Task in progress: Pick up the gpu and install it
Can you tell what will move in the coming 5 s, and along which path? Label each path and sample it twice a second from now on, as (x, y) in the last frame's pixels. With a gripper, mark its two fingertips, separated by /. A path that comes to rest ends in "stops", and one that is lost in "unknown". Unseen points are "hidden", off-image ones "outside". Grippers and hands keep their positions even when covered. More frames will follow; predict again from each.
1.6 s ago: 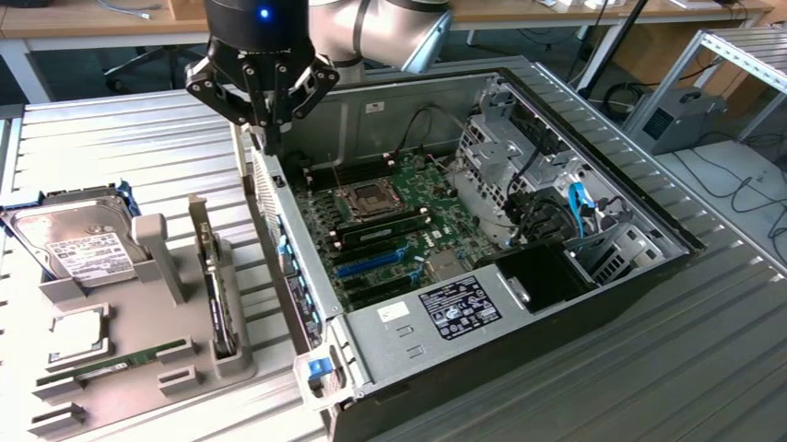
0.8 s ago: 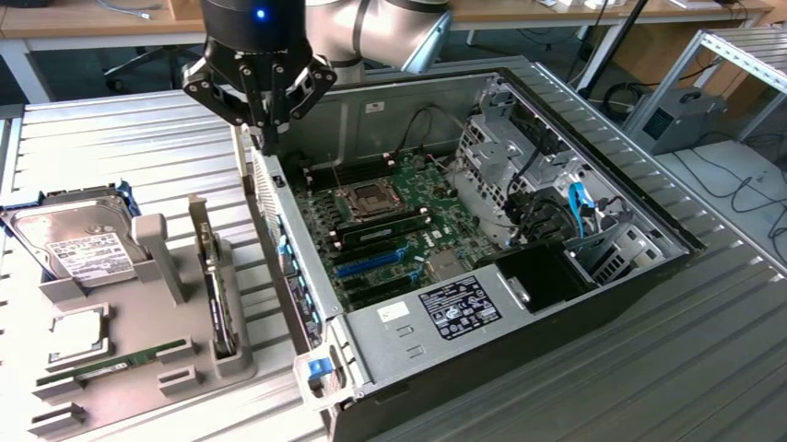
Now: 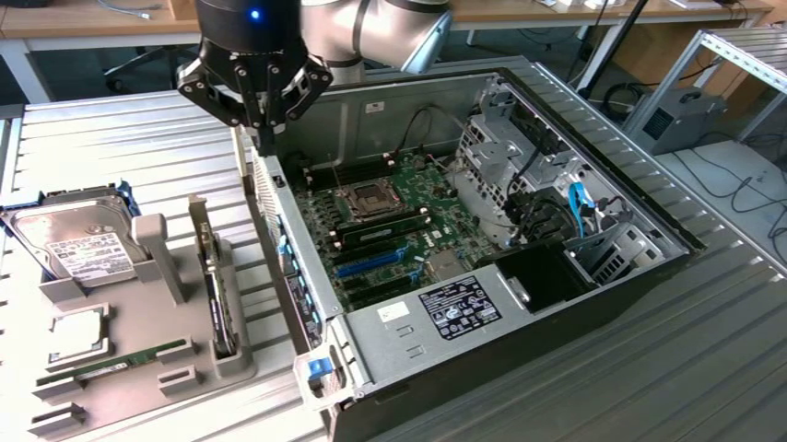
gripper: (269, 150)/(269, 150) (267, 151)/(267, 151) (266, 151)/(265, 151) (264, 152)/(263, 152) (261, 152)/(261, 152) (259, 153)/(259, 153) (257, 153)/(256, 153) (254, 154)/(254, 154) stops

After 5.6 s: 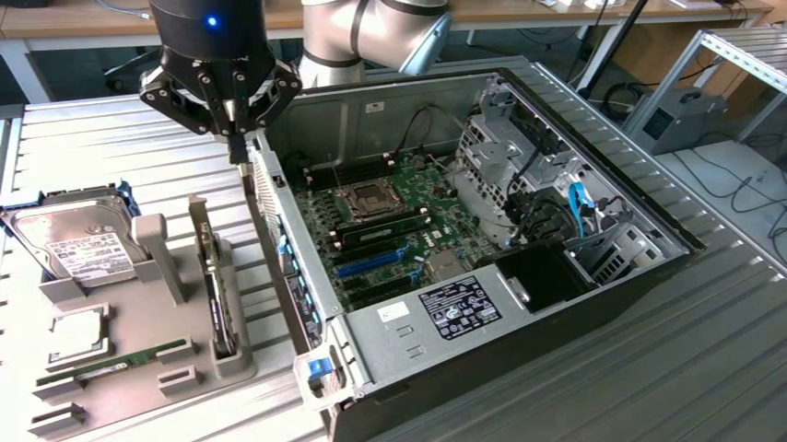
gripper: (243, 157)/(242, 157) (233, 161)/(232, 161) (236, 171)/(235, 172) (237, 175)/(236, 175) (237, 176)/(236, 176) (237, 177)/(237, 178) stops

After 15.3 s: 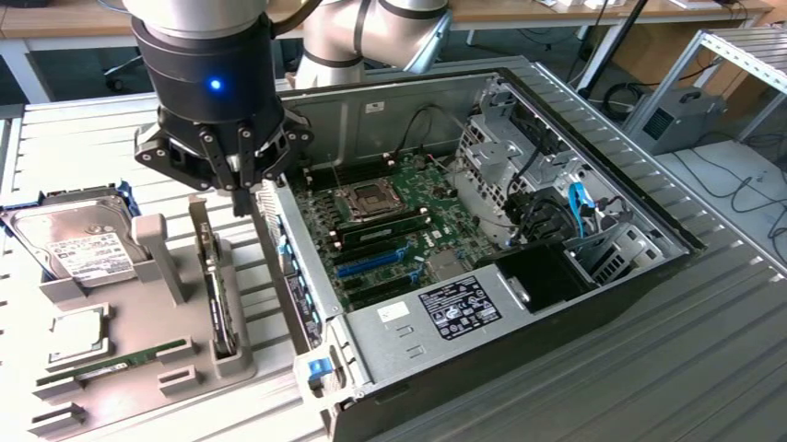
gripper: (247, 209)/(246, 209) (248, 211)/(247, 211) (248, 212)/(247, 212) (248, 213)/(248, 213) (249, 215)/(248, 215) (250, 217)/(249, 217) (250, 218)/(249, 219) stops

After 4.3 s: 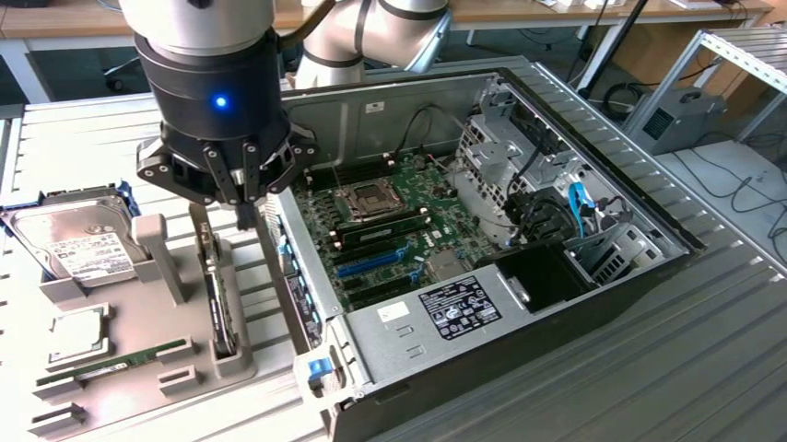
gripper: (251, 222)/(250, 222) (252, 223)/(251, 224) (252, 225)/(251, 225) (253, 226)/(252, 227) (253, 228)/(252, 228) (254, 230)/(253, 230) (254, 231)/(253, 231) (255, 233)/(254, 233) stops

